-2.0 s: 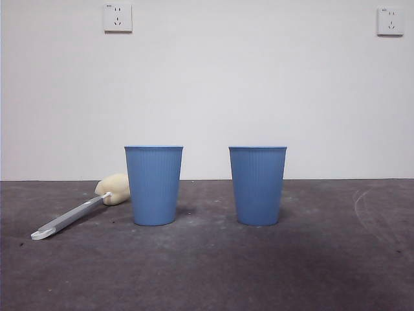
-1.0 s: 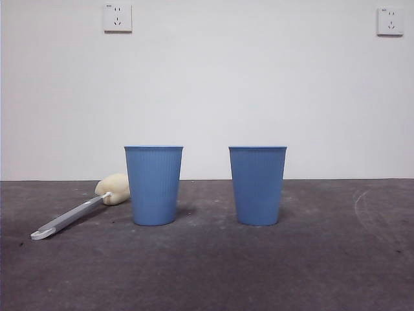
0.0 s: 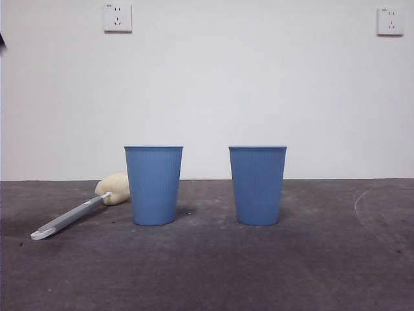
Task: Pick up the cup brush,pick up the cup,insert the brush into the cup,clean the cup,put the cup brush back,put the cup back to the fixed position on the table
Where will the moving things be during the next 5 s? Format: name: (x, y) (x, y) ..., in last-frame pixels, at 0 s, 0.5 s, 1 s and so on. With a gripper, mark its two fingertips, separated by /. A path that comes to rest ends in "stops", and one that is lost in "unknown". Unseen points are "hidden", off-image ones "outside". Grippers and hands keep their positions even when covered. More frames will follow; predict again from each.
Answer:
cup brush with grey handle and cream sponge head: (87, 204) (87, 204) (87, 204) (87, 204) (87, 204) (87, 204) (87, 204) (90, 205) (86, 193) (94, 127) (83, 62)
left gripper: (0, 55)/(4, 51) (6, 143)/(51, 141) (20, 203)/(76, 205) (19, 225)/(75, 228) (25, 227)/(68, 232) (28, 229)/(67, 234) (29, 231)/(63, 236) (35, 230)/(51, 235) (28, 213)/(45, 219) (35, 143)/(52, 148) (14, 75)/(27, 78)

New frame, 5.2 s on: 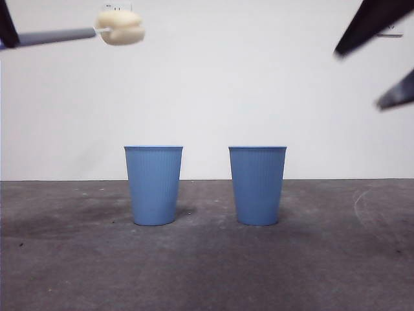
cup brush with grey handle and cream sponge head: (76, 32) (76, 24) (77, 28) (78, 29) (79, 33) (88, 44) (113, 66) (147, 101) (158, 137) (155, 151) (148, 141)
blue ribbed plastic cup: (257, 185) (257, 185) (257, 185) (257, 185) (258, 183) (281, 163) (338, 141) (362, 150) (320, 163) (290, 172) (293, 170)
left gripper: (0, 44)/(12, 47) outside outside outside outside outside outside outside (12, 109)/(0, 117) (5, 114)/(0, 122) outside
right gripper: (337, 53)/(378, 105) (277, 155)/(330, 170) (249, 186)/(304, 195) (235, 199)/(285, 206) (231, 200)/(275, 205) (267, 191)/(305, 189) (356, 182)/(382, 169) (404, 198)/(413, 186) (368, 212)/(374, 197) (341, 221)/(345, 204) (344, 218)/(348, 201)

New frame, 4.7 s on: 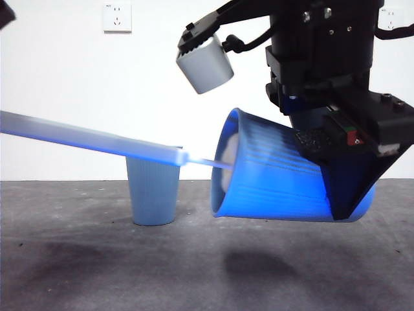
cup brush with grey handle and cream sponge head: (155, 154) (147, 138) (158, 144) (152, 153) (133, 131) (111, 83) (64, 21) (71, 101) (82, 174) (82, 193) (82, 204)
blue ribbed plastic cup: (289, 170) (293, 170) (284, 169) (285, 170) (287, 170) (310, 101) (305, 12) hidden hidden hidden hidden
left gripper: (0, 118)/(0, 126) outside (12, 100)/(3, 108) outside outside outside outside (6, 103)/(10, 107) (30, 184)/(47, 189) (34, 214)/(52, 217) (16, 234)/(66, 238)
right gripper: (340, 218)/(344, 201) (343, 218)/(347, 201) (330, 216)/(335, 200) (331, 219)/(336, 202) (331, 218)/(336, 201) (336, 146)/(351, 133) (290, 29)/(336, 18) outside outside outside outside

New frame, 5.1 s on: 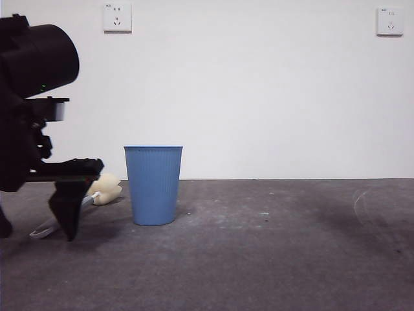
blue ribbed plastic cup: hidden hidden (266, 104) (264, 160) (260, 182) stops
left gripper: (7, 235)/(71, 240) (1, 108)/(60, 95) (0, 52)/(3, 37) outside outside outside outside outside outside outside outside
right gripper: outside outside (242, 135)/(286, 135) (242, 186)/(283, 185) (238, 206)/(278, 203) (233, 214)/(279, 209) (249, 209)/(305, 204) (273, 193)/(332, 191) outside outside outside

